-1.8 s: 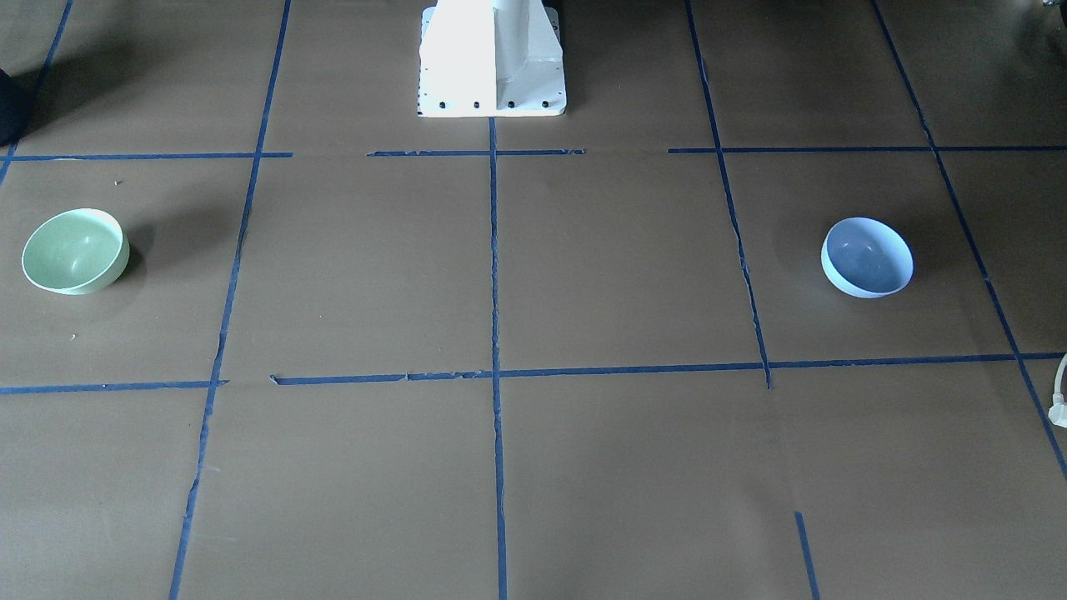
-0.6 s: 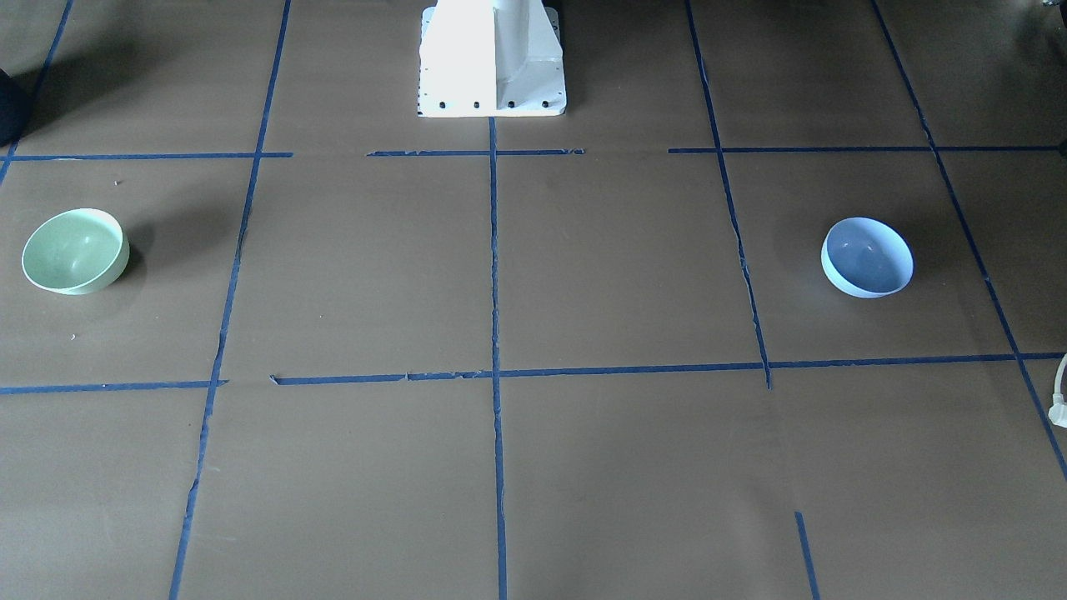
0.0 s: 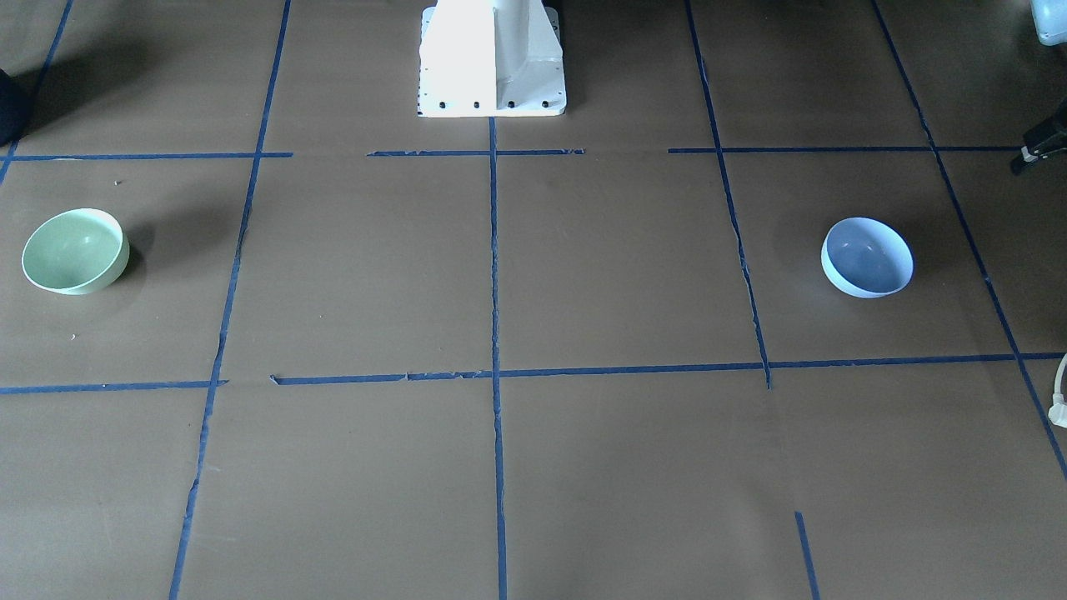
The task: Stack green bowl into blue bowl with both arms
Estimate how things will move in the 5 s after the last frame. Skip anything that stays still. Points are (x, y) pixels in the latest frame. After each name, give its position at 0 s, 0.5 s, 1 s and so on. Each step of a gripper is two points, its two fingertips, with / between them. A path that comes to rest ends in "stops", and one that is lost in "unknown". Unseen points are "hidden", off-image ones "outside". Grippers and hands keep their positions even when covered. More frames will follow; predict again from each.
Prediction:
blue bowl: (867, 258) (862, 258) (858, 258) (831, 259) (697, 264) (525, 255) (486, 248) stops
robot's left gripper: outside/(1012, 171) (991, 221)/(937, 216) (940, 256)/(891, 254) (871, 264)/(850, 264) (735, 271)/(733, 271) (559, 260)/(557, 260) (514, 248)/(511, 248) (528, 250)/(526, 250) (537, 243)/(509, 244) (563, 208)/(511, 202) (581, 206)/(530, 201)
robot's right gripper: outside outside outside outside outside outside outside outside outside outside (47, 266)/outside

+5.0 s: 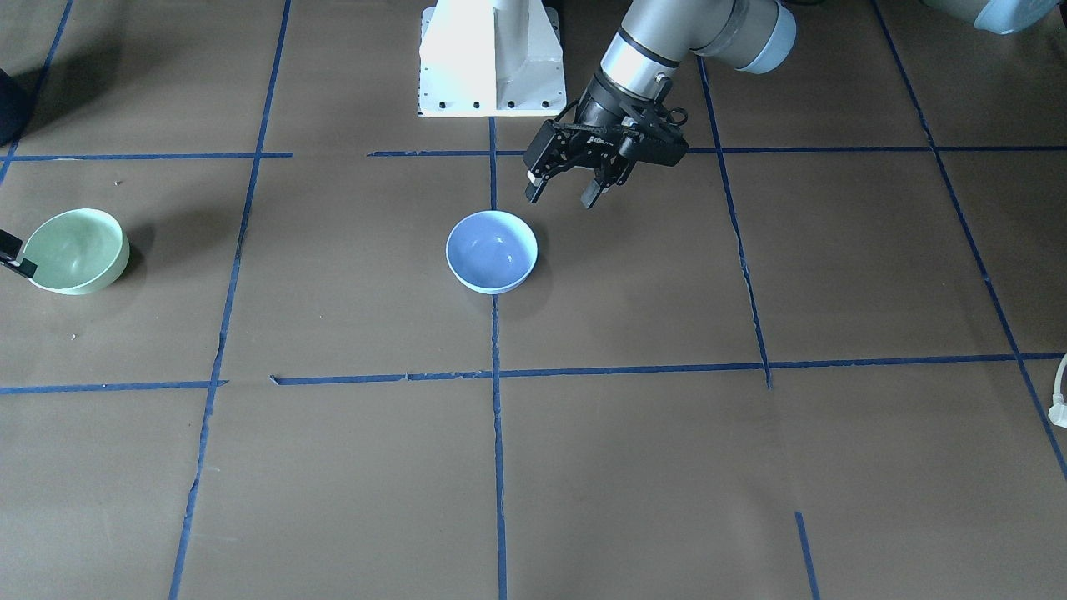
green bowl: (75, 252) (75, 252) (122, 247) (191, 241) (340, 239) (489, 237) (500, 242) (496, 247) stops
robot's left gripper: (580, 206)/(530, 201) (582, 207)/(531, 201) (599, 214)/(549, 209) (721, 209)/(672, 206) (760, 204)/(711, 201) (758, 208)/(709, 205) (757, 208)/(708, 206) (757, 207)/(708, 204) (758, 210)/(709, 207) (812, 217)/(757, 211) (962, 217)/(893, 207)
robot's right gripper: (45, 266)/outside (77, 262)/(33, 270) (87, 265)/(80, 267) (192, 250)/(190, 251) (410, 244)/(408, 244) (468, 237)/(465, 237) (466, 241)/(463, 241) (472, 241)/(448, 238) (460, 213)/(412, 210) (303, 226)/(250, 219) (53, 242)/outside

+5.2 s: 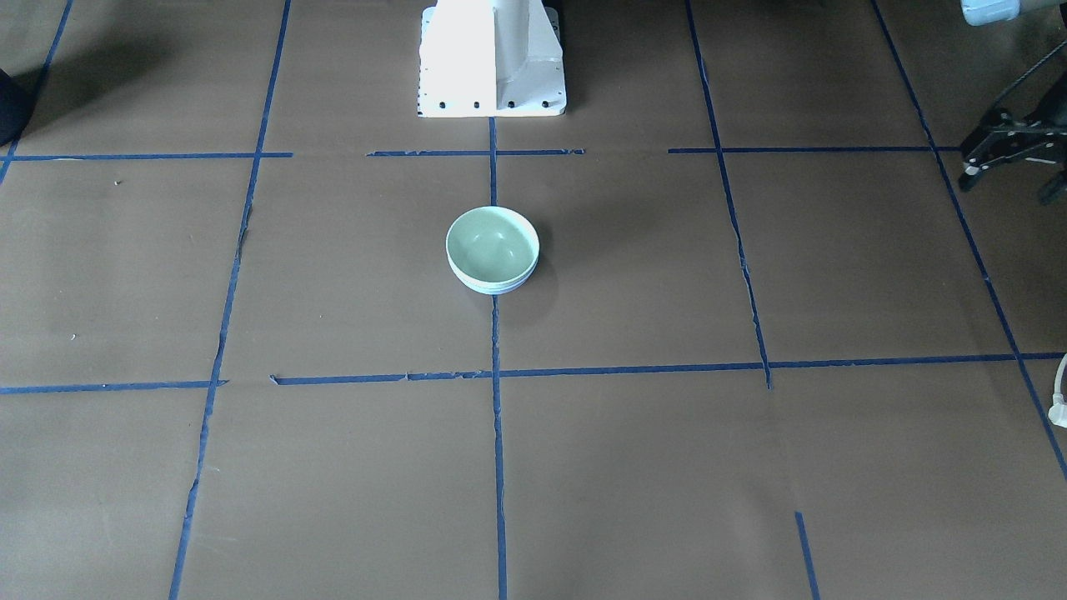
robot's left gripper: (1033, 200)/(961, 188) outside/(1016, 151) outside/(1047, 143) outside/(1048, 141) outside/(1048, 143) outside/(1045, 153) outside/(1049, 150) outside/(1051, 146) outside/(1058, 136) outside/(1060, 139) outside/(1064, 149)

